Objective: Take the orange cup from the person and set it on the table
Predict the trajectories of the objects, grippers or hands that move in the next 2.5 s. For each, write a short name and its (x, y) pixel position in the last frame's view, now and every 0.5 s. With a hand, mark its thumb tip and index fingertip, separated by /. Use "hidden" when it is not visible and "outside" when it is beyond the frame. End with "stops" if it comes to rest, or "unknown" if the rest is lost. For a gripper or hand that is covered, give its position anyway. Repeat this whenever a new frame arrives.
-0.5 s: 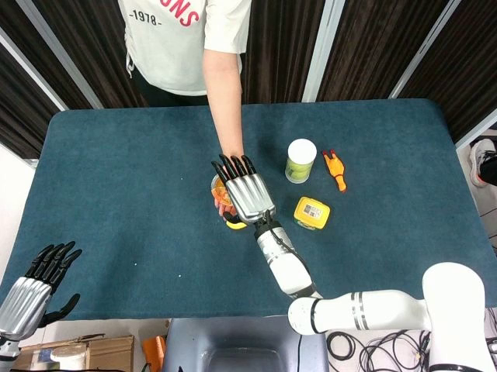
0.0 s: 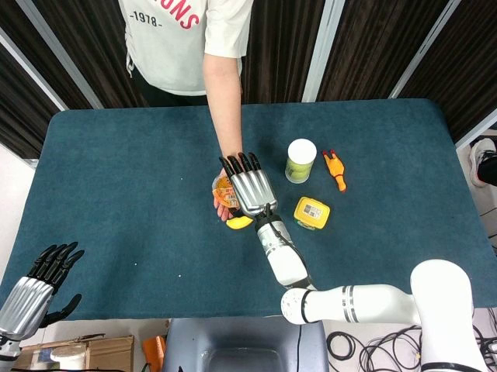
orange jelly cup: (228, 191) (228, 195) (232, 191) (293, 224) (322, 258) (321, 264)
right robot hand: (231, 210)/(221, 158) (228, 215)/(220, 174) (235, 212)/(225, 168) (293, 244)/(281, 202) (326, 278)/(312, 238) (332, 288)/(315, 243)
person's hand: (255, 199)/(231, 219) (255, 200)/(231, 219) (256, 198)/(230, 219) (266, 191)/(239, 210) stops

